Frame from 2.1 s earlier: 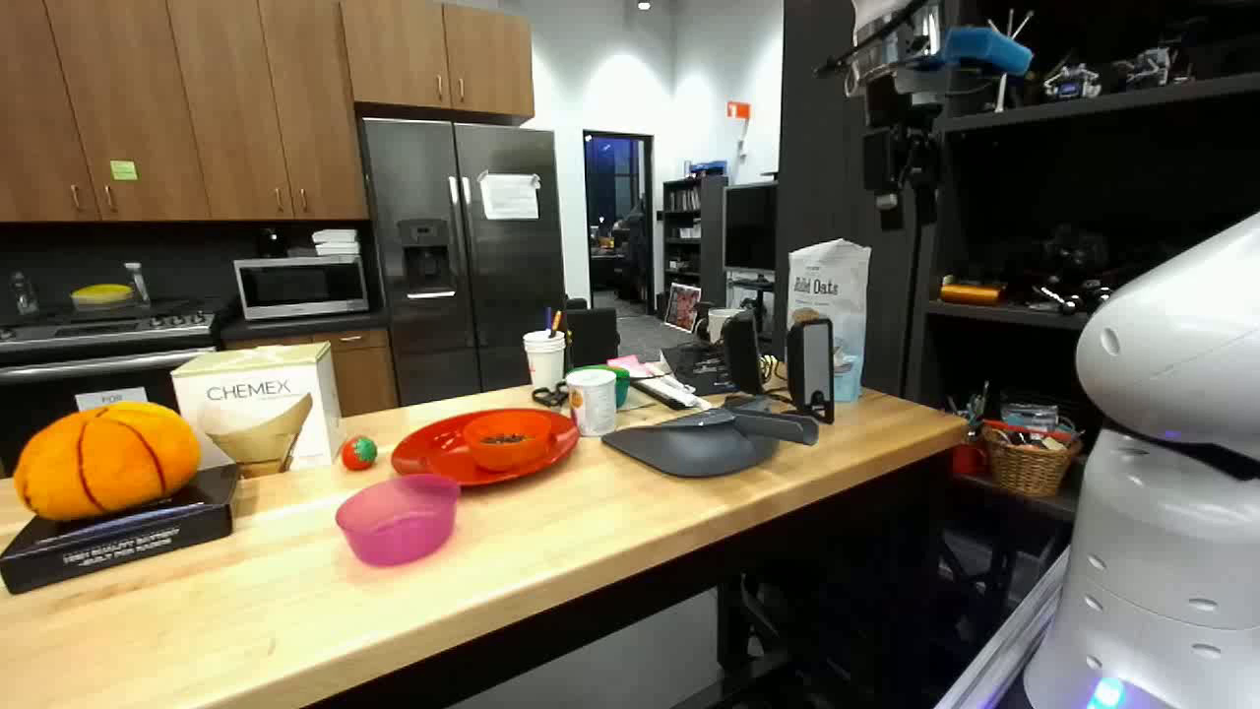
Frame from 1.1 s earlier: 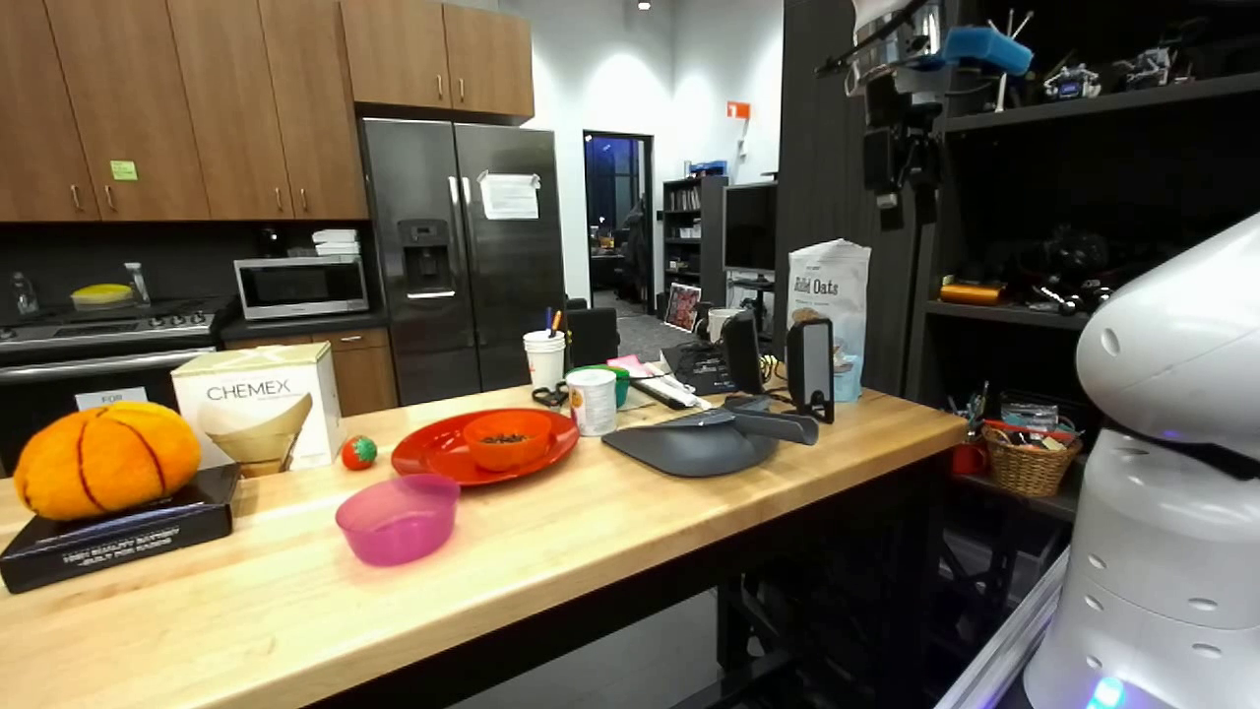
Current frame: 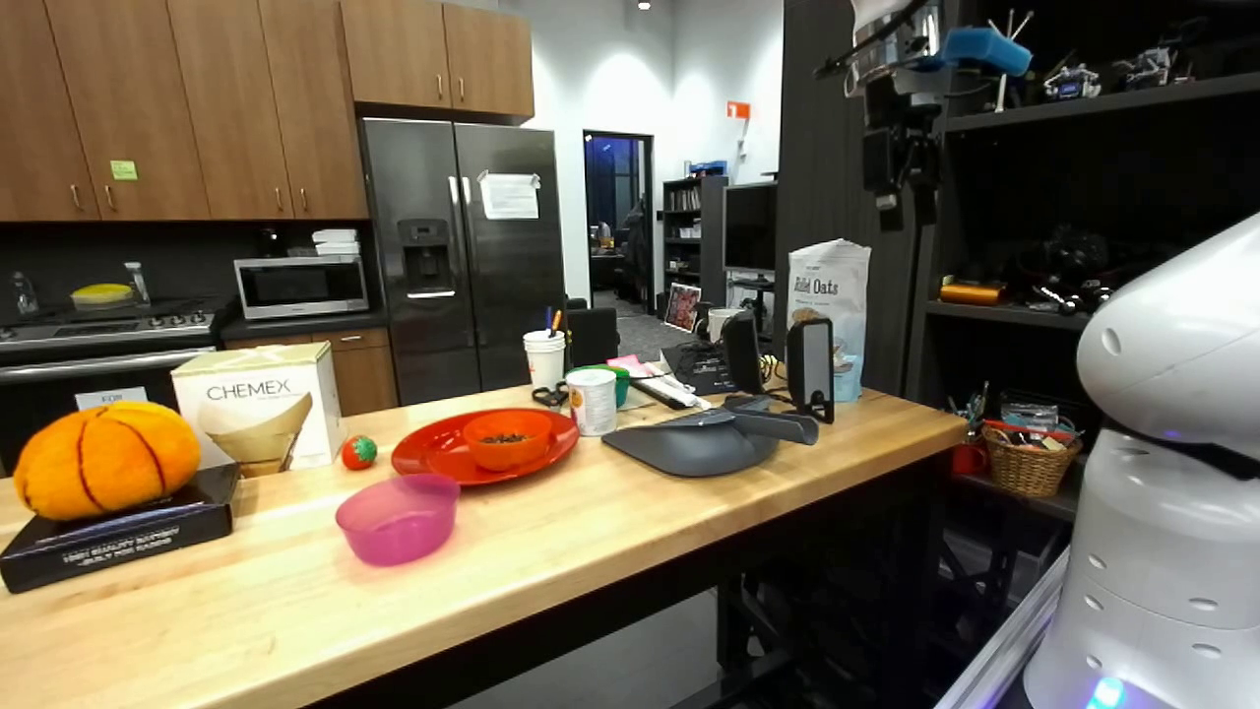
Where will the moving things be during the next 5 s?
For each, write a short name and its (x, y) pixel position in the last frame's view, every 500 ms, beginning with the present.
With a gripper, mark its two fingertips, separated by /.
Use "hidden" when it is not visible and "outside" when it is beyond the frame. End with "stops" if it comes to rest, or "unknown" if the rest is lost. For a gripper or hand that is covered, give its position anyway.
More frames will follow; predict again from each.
gripper: (922, 230)/(891, 236) (889, 239)/(859, 247) (815, 249)/(785, 258) (740, 256)/(709, 263) (701, 269)/(668, 275) (694, 283)/(662, 289) (689, 297)/(660, 303) (680, 307)/(653, 314) (675, 320)/(648, 327) (684, 341)/(657, 348) (687, 360)/(660, 367)

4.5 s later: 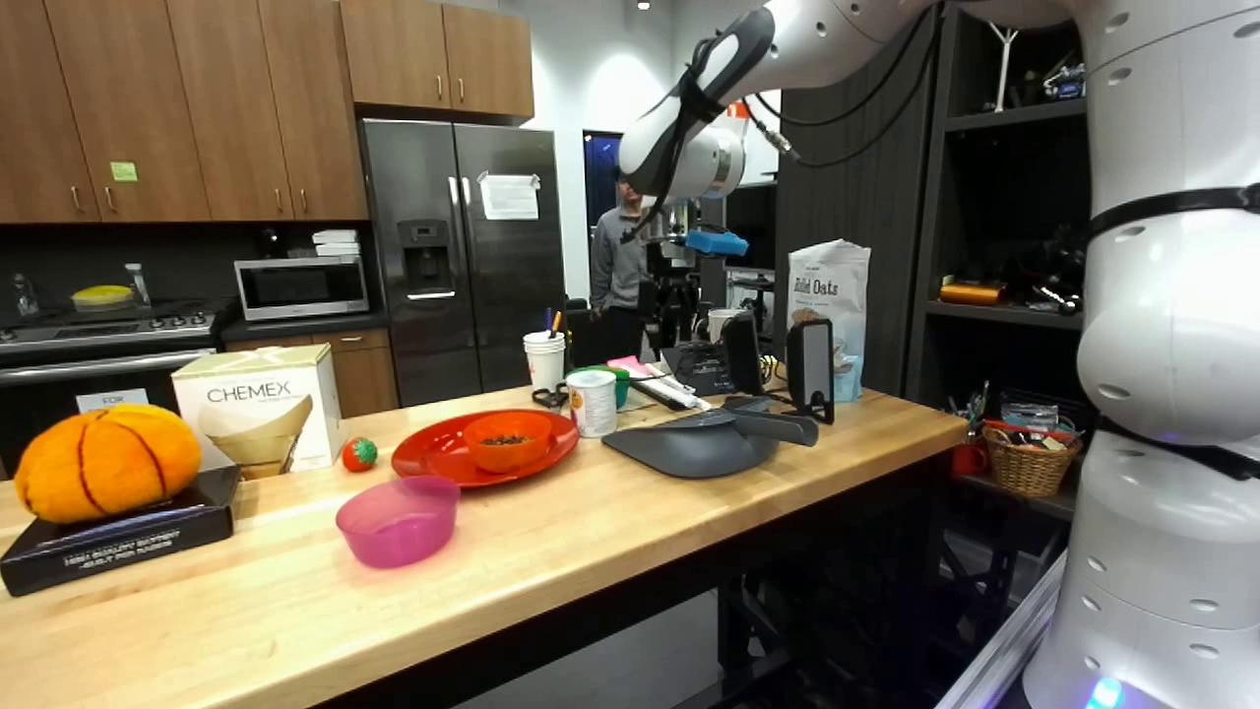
gripper: (685, 343)/(658, 350) (687, 361)/(660, 368) (685, 372)/(660, 380) (680, 374)/(656, 381) (669, 365)/(646, 372) (671, 372)/(648, 378) (672, 374)/(648, 380) (666, 374)/(642, 379) (667, 379)/(643, 384) (667, 385)/(644, 390) (662, 391)/(649, 394)

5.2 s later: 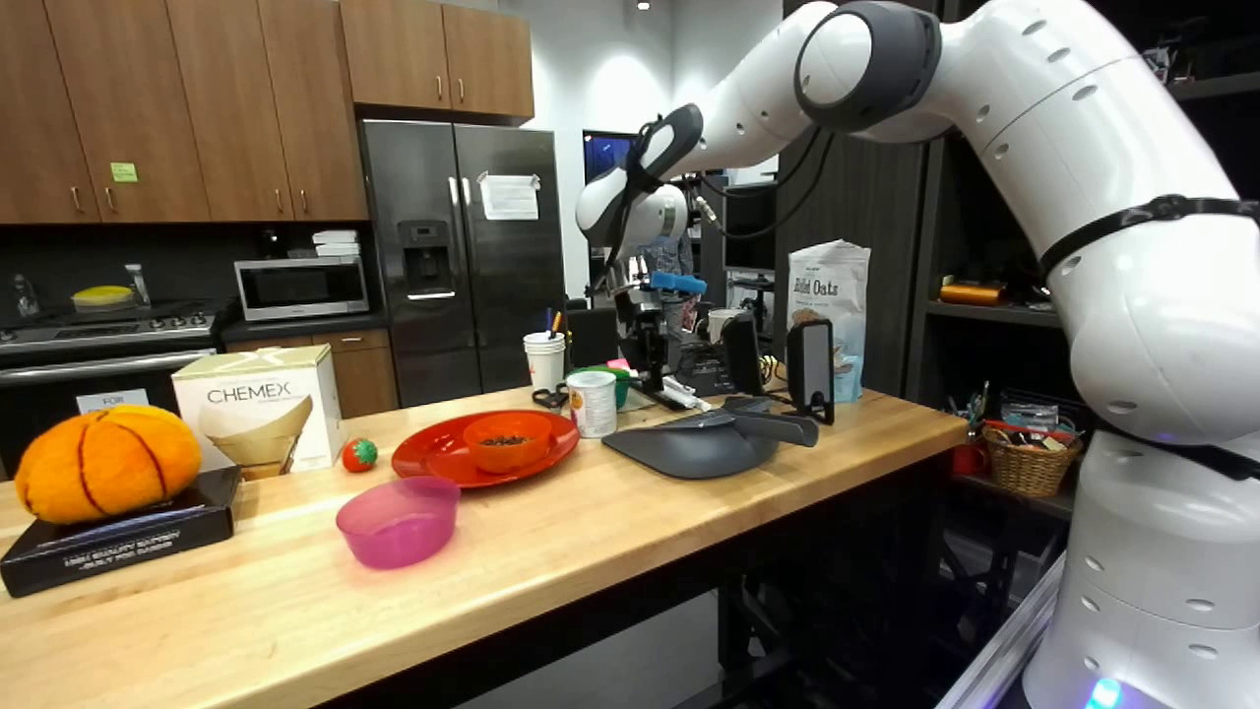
black slotted serving spoon: (624, 386) (612, 380) (605, 373) (598, 361) (590, 342) (584, 323) (590, 309) (599, 317) (601, 329) (598, 344) (604, 368)
gripper: (659, 392)/(652, 393) (658, 390)/(652, 392) (655, 381)/(649, 384) (647, 365)/(642, 367) (638, 348)/(633, 350) (634, 331)/(629, 333) (648, 318)/(643, 320) (665, 325)/(660, 327) (670, 340)/(666, 342) (666, 352)/(662, 354) (669, 372)/(665, 374)

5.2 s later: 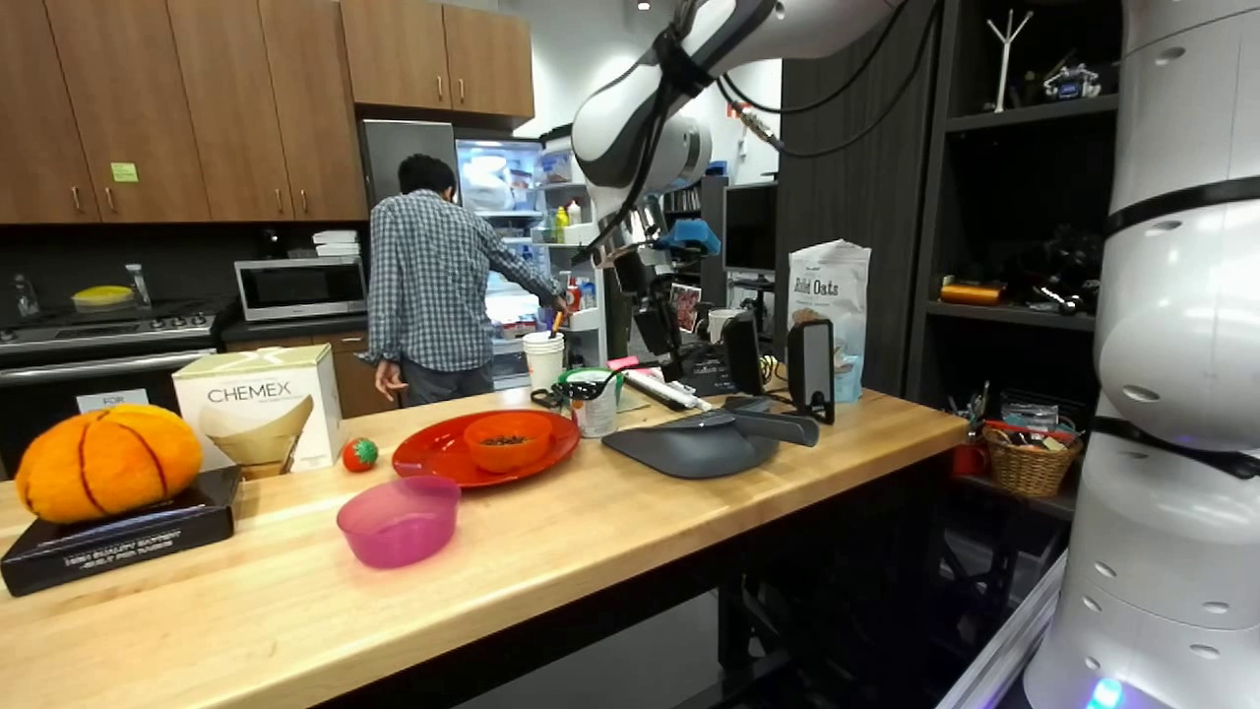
black slotted serving spoon: (610, 380) (621, 387) (619, 381) (616, 373) (593, 369) (569, 365) (566, 376) (565, 388) (561, 394) (569, 387) (591, 368)
gripper: (677, 380)/(674, 383) (689, 385)/(686, 388) (684, 369)/(683, 372) (680, 361)/(680, 365) (649, 356)/(649, 360) (626, 356)/(626, 360) (628, 370)/(628, 374) (629, 381)/(629, 385) (625, 386)/(625, 390) (632, 372)/(633, 376) (647, 338)/(650, 342)

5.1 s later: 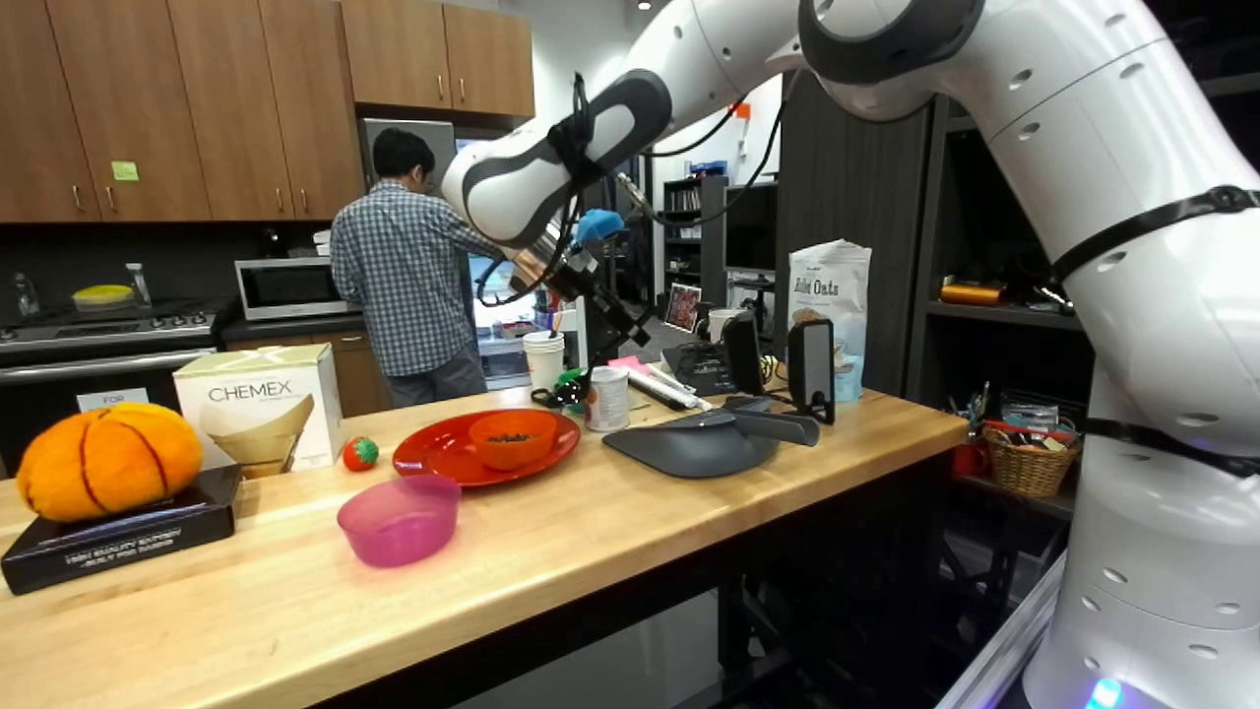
black slotted serving spoon: (596, 362) (574, 358) (567, 361) (562, 379) (554, 395) (546, 406) (540, 402) (546, 394) stops
gripper: (644, 338)/(647, 342) (625, 324)/(629, 328) (618, 327)/(622, 330) (613, 347)/(617, 351) (606, 365)/(610, 368) (595, 378)/(600, 381) (583, 372)/(588, 376) (594, 364)/(599, 368) stops

